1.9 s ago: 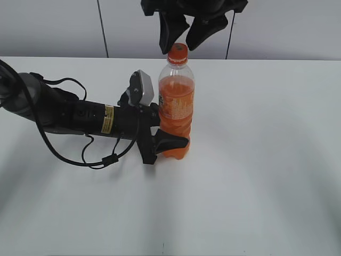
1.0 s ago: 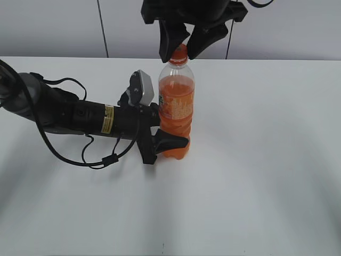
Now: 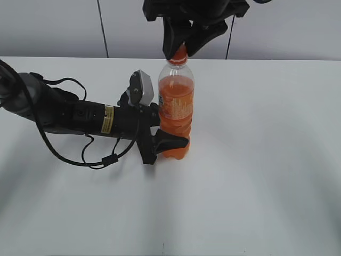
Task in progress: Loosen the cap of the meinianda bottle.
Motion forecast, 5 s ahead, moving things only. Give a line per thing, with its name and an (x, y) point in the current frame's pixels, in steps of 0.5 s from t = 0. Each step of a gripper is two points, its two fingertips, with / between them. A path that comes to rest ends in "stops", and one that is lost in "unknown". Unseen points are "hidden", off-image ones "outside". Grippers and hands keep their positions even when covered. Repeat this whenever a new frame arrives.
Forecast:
orange bottle cap: (177, 52) (176, 52) (176, 50) (172, 38) hidden hidden (307, 67) (290, 119) (278, 138) (275, 144) (272, 148)
robot's right gripper: (169, 55)/(185, 53) (172, 57)/(183, 50) (182, 58)/(178, 45) (170, 13)/outside outside outside (301, 65)/(315, 64) (281, 125)/(294, 125) (270, 141)/(282, 141) (267, 150)/(279, 151) (262, 151)/(281, 152)

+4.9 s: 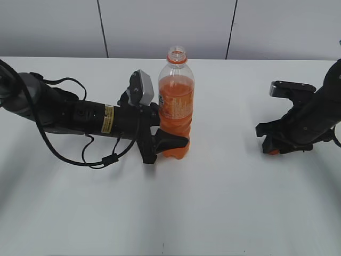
orange bottle cap: (273, 148) (267, 148) (263, 147) stops
robot's left gripper: (183, 126)/(187, 141) (183, 126)/(187, 141) (183, 126)/(187, 141) (183, 125)/(187, 142) (176, 123)/(180, 144) (150, 128)/(149, 150) (121, 89)/(126, 108) (51, 44)/(72, 57) outside/(10, 53) outside outside
robot's right gripper: (264, 151)/(279, 152) (259, 151)/(284, 152) (259, 149)/(284, 151) (262, 128)/(288, 130) (265, 117)/(292, 119) (265, 115)/(293, 117) (269, 107)/(296, 108) (281, 62)/(311, 62) (303, 28)/(335, 25) outside outside

